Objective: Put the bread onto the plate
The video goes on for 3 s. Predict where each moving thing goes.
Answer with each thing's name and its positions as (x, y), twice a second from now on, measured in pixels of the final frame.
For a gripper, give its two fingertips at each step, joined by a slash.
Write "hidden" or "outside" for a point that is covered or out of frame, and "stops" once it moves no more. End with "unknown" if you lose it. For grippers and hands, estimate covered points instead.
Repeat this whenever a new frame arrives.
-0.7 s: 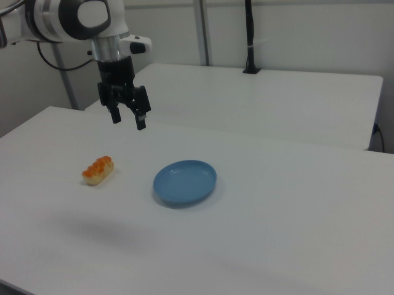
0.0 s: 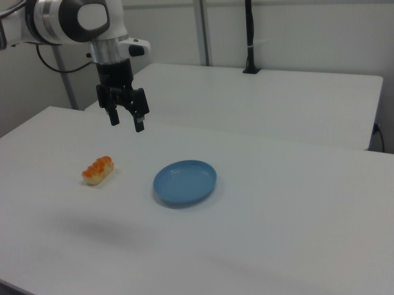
orange-topped bread roll: (98, 171) (98, 171) (99, 171) (129, 166) (159, 161) (178, 165) (183, 180)
gripper: (140, 131)/(117, 126) (120, 138)/(97, 134) (104, 166)/(86, 161) (105, 173)/(93, 171) (135, 152)/(129, 151) (188, 170)/(179, 169) (190, 168)/(169, 163)

